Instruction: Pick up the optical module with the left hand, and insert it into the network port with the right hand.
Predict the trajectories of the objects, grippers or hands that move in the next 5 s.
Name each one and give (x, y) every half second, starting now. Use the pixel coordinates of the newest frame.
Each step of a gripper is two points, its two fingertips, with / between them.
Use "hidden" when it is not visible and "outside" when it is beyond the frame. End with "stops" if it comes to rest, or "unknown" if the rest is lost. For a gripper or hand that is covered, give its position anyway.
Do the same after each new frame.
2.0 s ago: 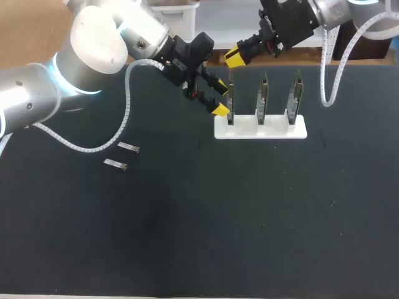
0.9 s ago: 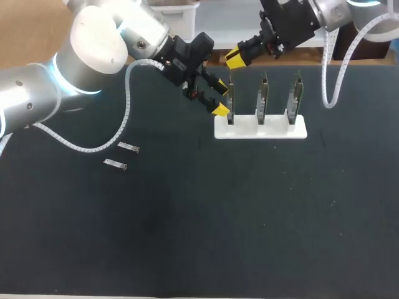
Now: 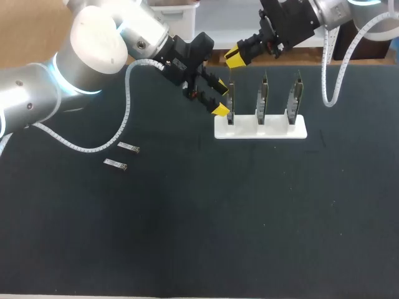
silver optical module: (231, 69) (231, 70) (231, 69) (231, 70) (231, 72) (231, 73) (231, 73) (231, 74) (231, 77) (231, 86) (231, 87)
robot's right gripper: (228, 63)/(227, 60) (228, 64)/(227, 61) (228, 62)/(227, 59) (228, 65)/(227, 61) (228, 67)/(227, 64) (228, 68)/(227, 65) (228, 68)/(228, 65) (228, 69)/(228, 66) (229, 72)/(228, 66) (233, 76)/(230, 58) (234, 75)/(231, 58)

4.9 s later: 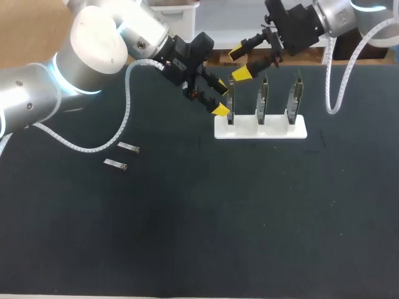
robot's right gripper: (234, 76)/(231, 58) (233, 70)/(232, 64) (230, 70)/(230, 69) (229, 73)/(229, 73) (228, 75)/(228, 75) (229, 75)/(228, 75) (229, 76)/(229, 75) (229, 76)/(229, 76) (230, 72)/(230, 72) (245, 54)/(245, 54) (275, 62)/(275, 62)

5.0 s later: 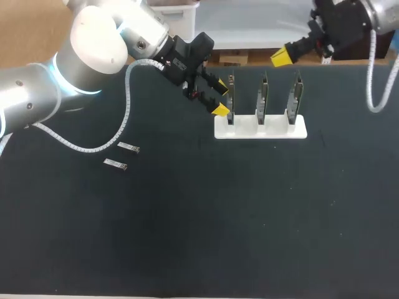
robot's right gripper: (275, 62)/(275, 62) (285, 70)/(285, 70) (284, 75)/(284, 75) (282, 75)/(282, 75) (278, 74)/(278, 74) (277, 73)/(277, 73) (278, 73)/(278, 73) (278, 74)/(278, 73) (280, 81)/(276, 69) (281, 85)/(275, 66) (281, 85)/(275, 66)

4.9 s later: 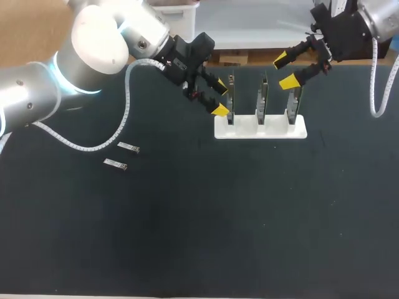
silver optical module: (128, 147) (128, 147) (128, 147) (128, 147) (128, 147) (128, 147) (128, 147) (128, 147) (128, 147) (128, 147) (131, 131)
robot's left gripper: (225, 93)/(226, 113) (211, 93)/(212, 114) (185, 102)/(182, 127) (148, 112)/(143, 139) (129, 115)/(120, 143) (124, 125)/(112, 152) (128, 130)/(117, 157) (129, 127)/(118, 153) (128, 131)/(118, 156) (127, 136)/(118, 159) (124, 146)/(122, 150)

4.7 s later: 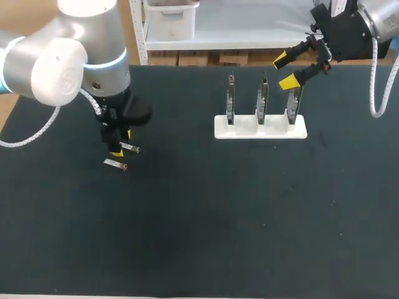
silver optical module: (128, 147) (132, 121) (136, 94) (147, 65) (186, 24) (221, 22) (244, 24) (261, 34) (270, 41) (271, 48) (269, 54)
robot's left gripper: (126, 140)/(120, 155) (124, 146)/(122, 150) (132, 121)/(132, 124) (144, 64)/(145, 67) (182, 26)/(184, 29) (222, 30)/(224, 33) (245, 30)/(246, 34) (261, 40)/(262, 44) (270, 47)/(271, 51) (271, 53)/(271, 56) (270, 60)/(271, 63)

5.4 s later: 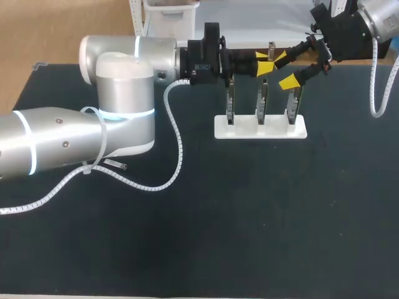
robot's right gripper: (281, 85)/(275, 66) (281, 85)/(275, 66) (281, 85)/(275, 66) (281, 85)/(275, 66) (281, 85)/(275, 66) (281, 85)/(275, 66) (281, 85)/(275, 66) (283, 72)/(278, 53) (281, 64)/(274, 43) (272, 64)/(264, 43) (269, 62)/(262, 42)

